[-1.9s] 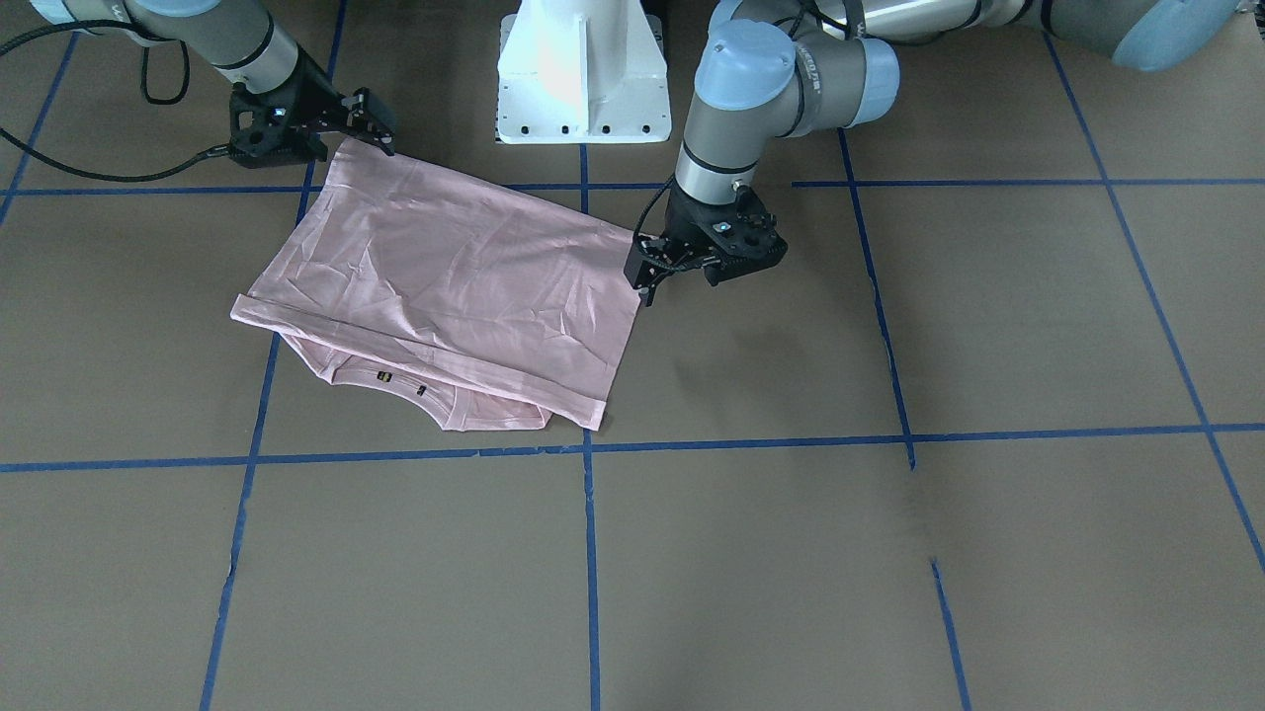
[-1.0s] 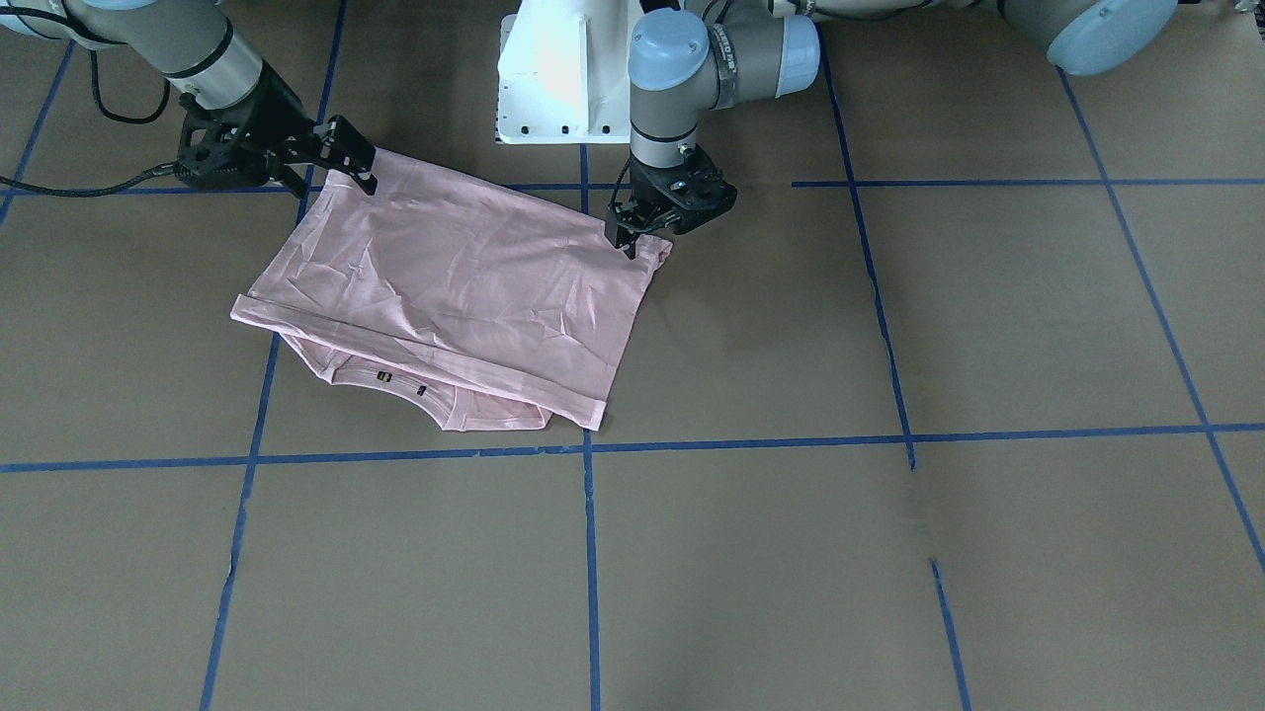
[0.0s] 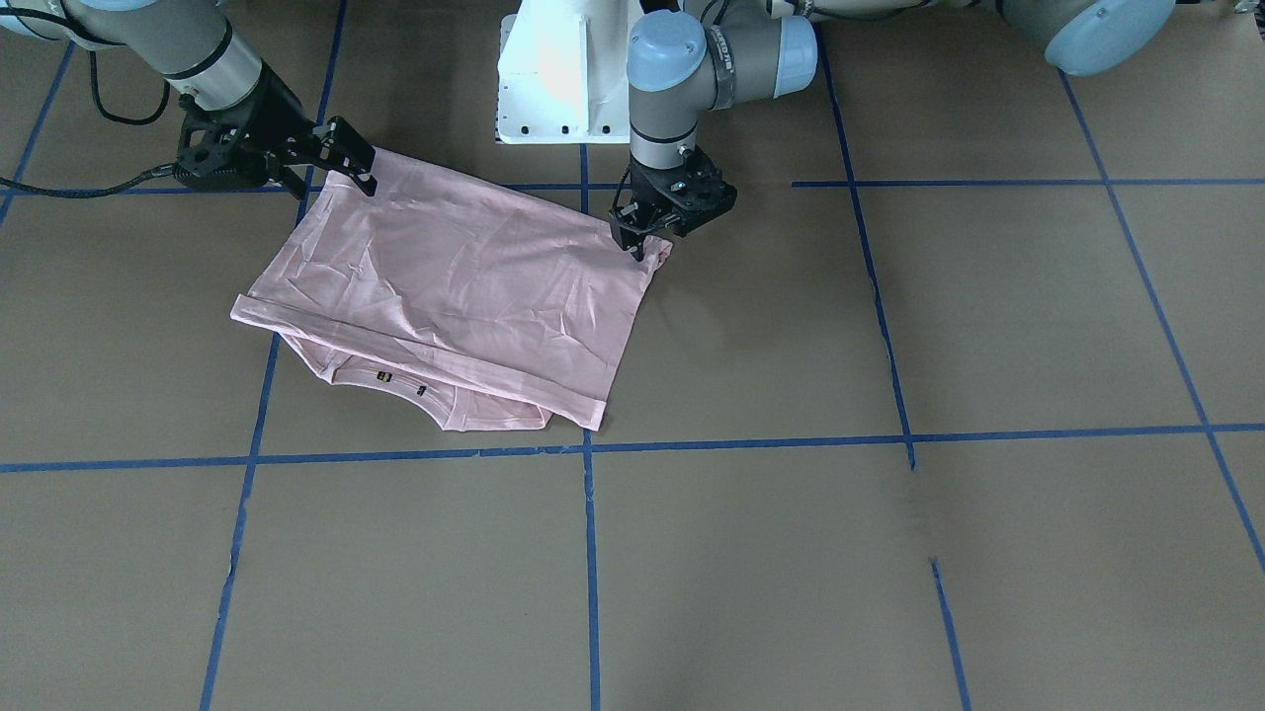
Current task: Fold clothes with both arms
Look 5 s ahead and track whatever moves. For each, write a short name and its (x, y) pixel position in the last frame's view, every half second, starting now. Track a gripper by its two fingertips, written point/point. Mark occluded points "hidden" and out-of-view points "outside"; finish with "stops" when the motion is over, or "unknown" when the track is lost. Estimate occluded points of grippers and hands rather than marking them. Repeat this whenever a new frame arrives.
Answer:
pink T-shirt: (455, 290) (455, 290) (457, 292) (485, 314) (517, 349) (551, 388) (569, 410) (572, 416) stops
robot's left gripper: (679, 236)/(636, 259) (668, 247)/(649, 257) (661, 257)/(660, 257) (692, 301)/(691, 302) (733, 408)/(732, 409) (731, 524)/(730, 525) (701, 579)/(700, 579) (703, 591)/(700, 592) (763, 537)/(697, 548) (771, 384)/(710, 398) (742, 268)/(690, 288)

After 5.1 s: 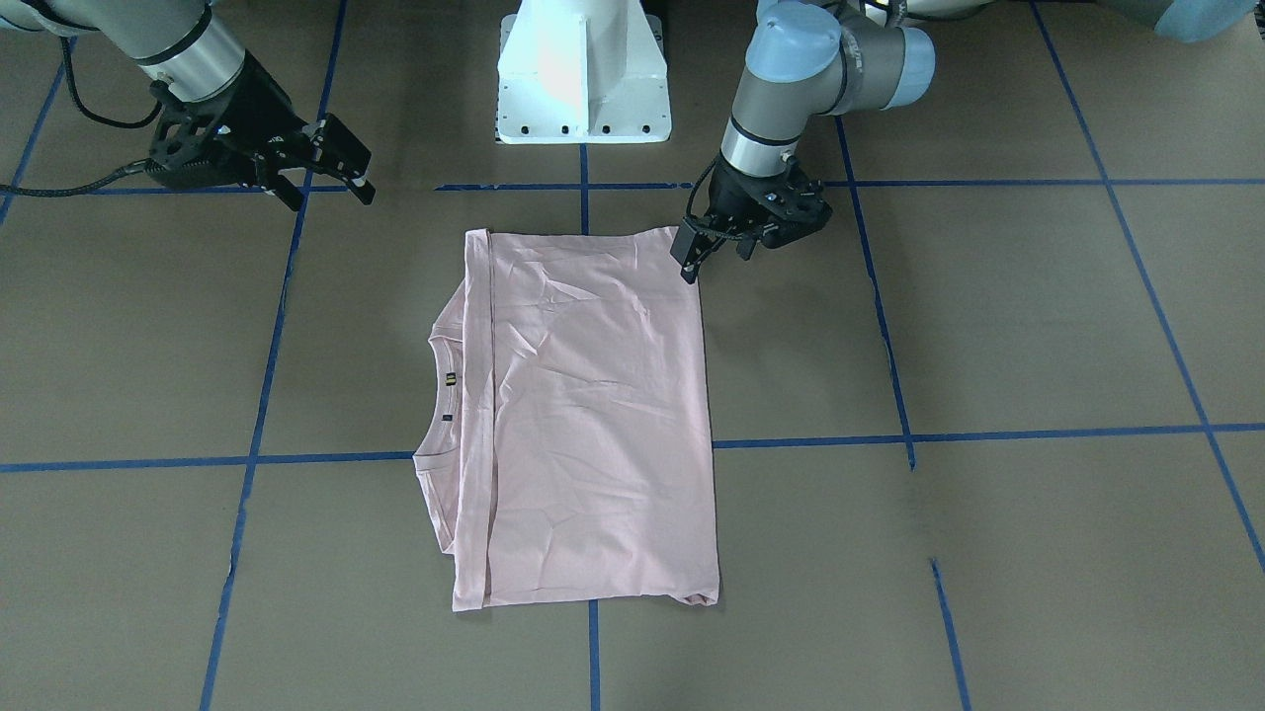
robot's left gripper: (739, 260)/(688, 281) (717, 230)/(668, 253) (716, 225)/(667, 249) (711, 226)/(662, 251) (701, 233)/(668, 250) (685, 240)/(677, 244) (679, 234)/(678, 235) stops
robot's right gripper: (370, 199)/(304, 206) (368, 205)/(302, 211) (367, 207)/(302, 212) (365, 208)/(300, 213) (364, 208)/(298, 214) (361, 209)/(296, 214) (367, 209)/(301, 212) (443, 225)/(379, 214) (506, 259)/(450, 237) (525, 273)/(473, 245) (523, 273)/(472, 245)

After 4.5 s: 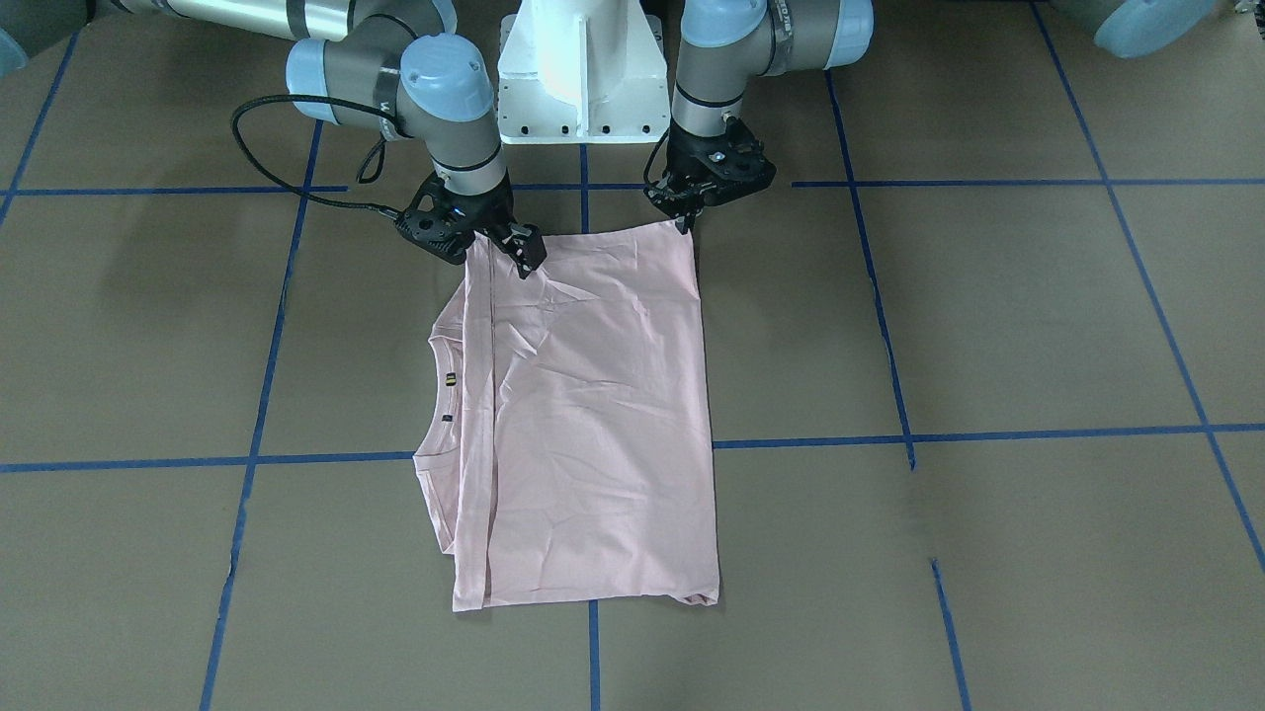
pink T-shirt: (575, 421) (575, 421) (575, 420) (575, 417) (576, 409) (577, 401) (578, 390) (579, 370) (581, 350) (580, 359) (578, 376)
robot's left gripper: (683, 233)/(682, 233) (683, 233)/(682, 233) (684, 234)/(682, 234) (683, 234)/(683, 234) (684, 234)/(683, 234) (681, 227)/(680, 227) (681, 190)/(680, 190) (681, 134)/(679, 135) (686, 187)/(685, 187) (689, 250)/(688, 251) (721, 390)/(716, 392)
robot's right gripper: (525, 273)/(473, 245) (523, 273)/(472, 245) (519, 272)/(468, 243) (510, 267)/(479, 250) (501, 260)/(497, 258) (507, 249)/(504, 248) (509, 223)/(506, 222) (506, 176)/(502, 175) (499, 226)/(495, 225) (501, 288)/(498, 287) (512, 429)/(507, 425)

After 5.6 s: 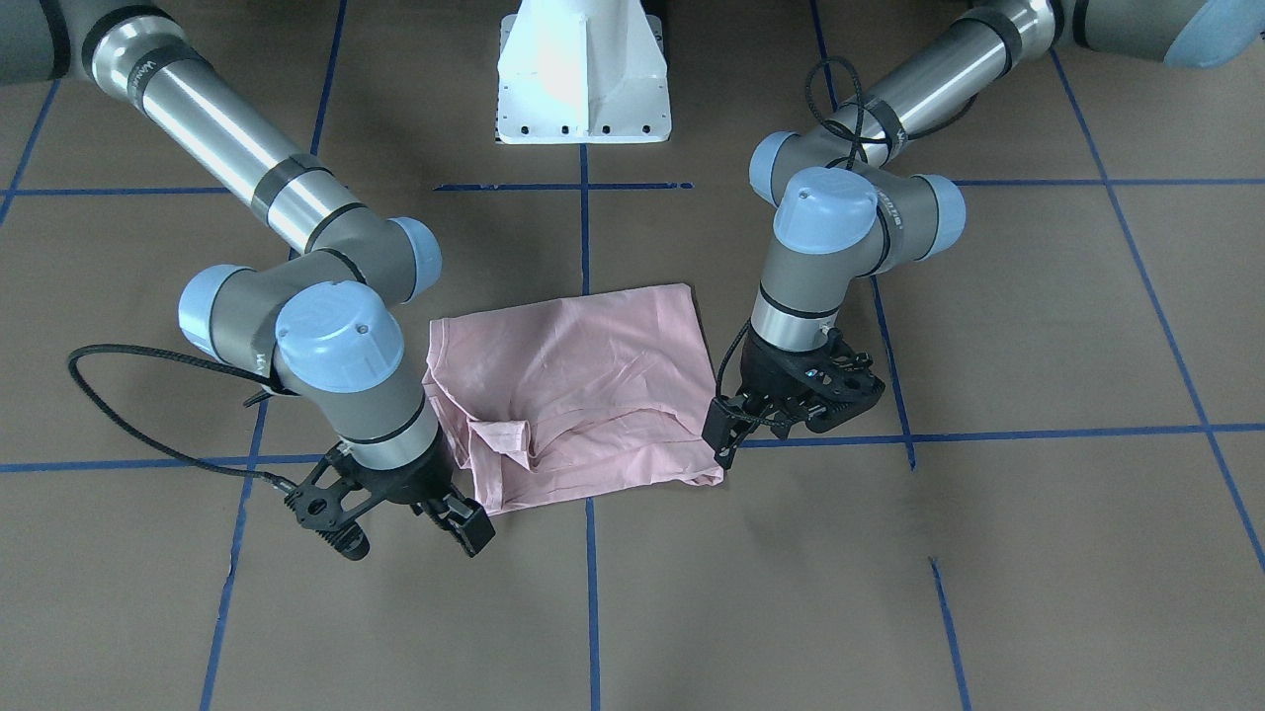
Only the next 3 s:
robot's left gripper: (773, 443)/(727, 465) (884, 439)/(816, 455) (1175, 415)/(1075, 413) outside outside outside outside
robot's right gripper: (474, 547)/(428, 513) (295, 588)/(220, 555) outside outside outside outside outside

